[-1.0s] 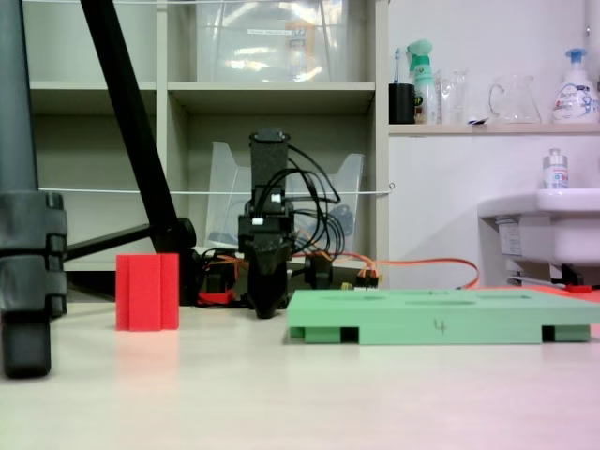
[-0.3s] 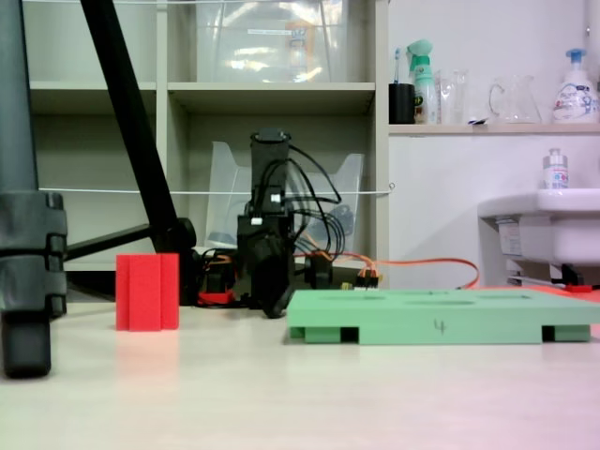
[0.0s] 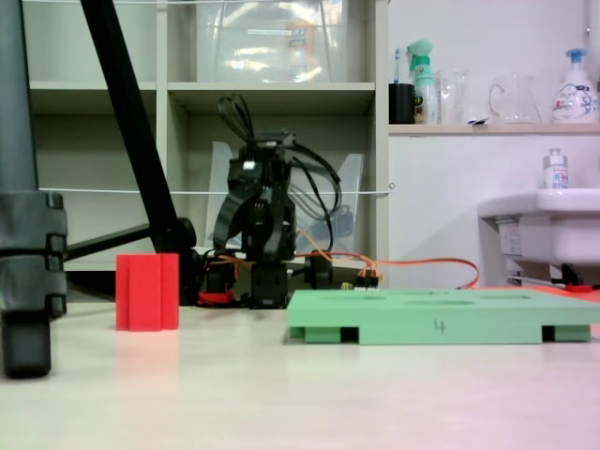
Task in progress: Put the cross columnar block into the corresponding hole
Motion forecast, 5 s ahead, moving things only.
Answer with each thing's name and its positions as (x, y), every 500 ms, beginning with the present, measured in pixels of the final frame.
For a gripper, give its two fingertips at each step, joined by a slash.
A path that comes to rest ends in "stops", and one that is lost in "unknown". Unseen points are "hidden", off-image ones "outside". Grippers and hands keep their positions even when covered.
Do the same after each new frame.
red cross-shaped block: (147, 292) (147, 292) (147, 292) (147, 292) (148, 291) (160, 280) (214, 237) (338, 228) (397, 243) (421, 261) (422, 277)
black robot gripper: (217, 247)/(268, 255) (185, 172)/(247, 186) (125, 216)/(202, 238) (113, 238)/(199, 255) (108, 255)/(192, 271) (124, 256)/(200, 267) (184, 214)/(255, 224) (306, 208)/(374, 213) (363, 226)/(430, 226) (385, 245)/(453, 243) (388, 260)/(456, 262)

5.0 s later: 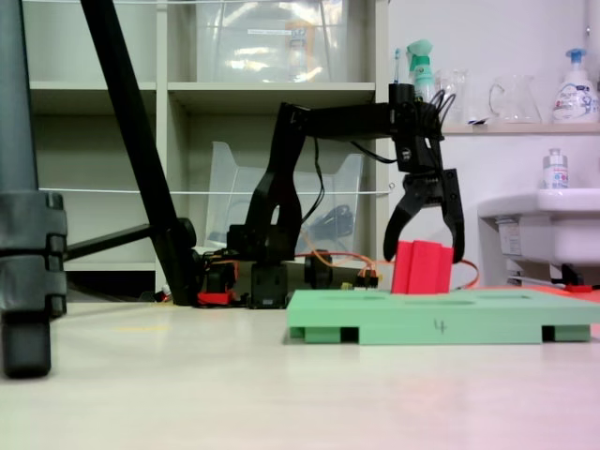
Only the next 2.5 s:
black robot gripper: (388, 260)/(456, 262) (338, 251)/(382, 253) (287, 242)/(308, 244) (259, 254)/(265, 255) (265, 298)/(269, 297) (267, 316)/(270, 314)

